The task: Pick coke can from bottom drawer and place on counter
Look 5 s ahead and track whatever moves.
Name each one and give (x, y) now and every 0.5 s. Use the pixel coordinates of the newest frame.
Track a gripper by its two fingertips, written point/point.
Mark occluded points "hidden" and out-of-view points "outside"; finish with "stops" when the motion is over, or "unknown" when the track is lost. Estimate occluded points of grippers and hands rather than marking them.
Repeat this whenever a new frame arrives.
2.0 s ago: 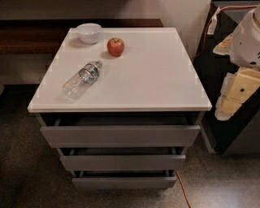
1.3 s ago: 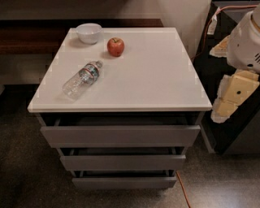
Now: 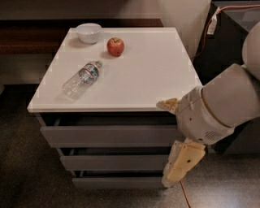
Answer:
robot gripper: (157, 105)/(165, 185) (142, 122)/(151, 197) (128, 139)/(136, 206) (128, 146)/(133, 206) (130, 147)/(132, 206) (131, 151)/(135, 206) (135, 151)/(139, 206) (142, 154)/(147, 206) (138, 160)/(146, 206) (135, 163)/(145, 206) (137, 166)/(147, 206)

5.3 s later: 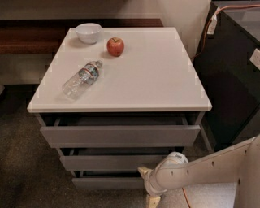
robot gripper: (138, 169)/(149, 206) (139, 170)/(150, 206) (140, 170)/(151, 206) (138, 171)/(149, 206) (136, 172)/(147, 206) (134, 175)/(144, 206) (133, 176)/(143, 206) (134, 176)/(143, 206) (136, 175)/(145, 206) (139, 173)/(146, 206) (141, 173)/(146, 204)

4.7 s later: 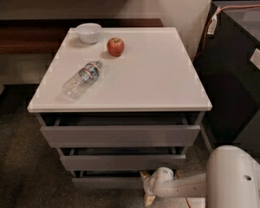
grey drawer: (124, 179) (124, 179) (124, 181) (124, 183) (123, 186) (123, 187) (123, 188) (123, 189) stops
red coke can: hidden hidden hidden (141, 165) (142, 167) (142, 171) (142, 171) (143, 173) (143, 173) (143, 173) (143, 176)
robot gripper: (141, 172)/(146, 206) (141, 173)/(146, 202) (141, 176)/(145, 199) (141, 182)/(144, 196) (141, 186)/(143, 198) (140, 189)/(142, 202) (139, 190)/(141, 203) (139, 191)/(141, 205) (138, 193)/(141, 206) (135, 194)/(140, 206) (133, 198)/(138, 206)

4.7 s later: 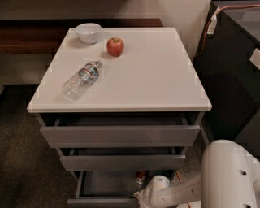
grey drawer: (123, 190) (123, 192) (123, 194) stops
red coke can: (143, 173) (143, 177) (144, 181) (144, 184) (145, 185) (144, 184) stops
robot gripper: (134, 195)/(139, 206) (132, 200)/(138, 206) (130, 205)/(136, 206) (129, 206)/(137, 206) (130, 203)/(140, 206) (131, 195)/(144, 206) (131, 189)/(148, 206) (131, 185)/(151, 206) (130, 181)/(154, 206) (128, 178)/(156, 206) (126, 179)/(156, 204)

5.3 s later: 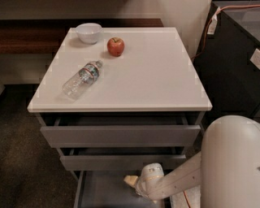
robot gripper: (124, 180)/(156, 202) (124, 179)/(156, 200) (124, 178)/(156, 197) (125, 178)/(156, 194) (125, 178)/(156, 193) stops

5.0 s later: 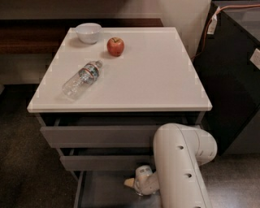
red coke can: (143, 184) (143, 184) (143, 184) (137, 185) (131, 188) (126, 192) (122, 192) (119, 189) (117, 186) (116, 184) (114, 184)
robot gripper: (124, 184)/(154, 193) (131, 185)/(151, 191) (135, 186)/(149, 189) (129, 188)/(143, 192) (123, 193)/(137, 195) (118, 197)/(131, 198) (115, 197)/(128, 198) (113, 195)/(125, 194) (111, 194)/(123, 191) (110, 193)/(121, 188) (109, 193)/(120, 187)

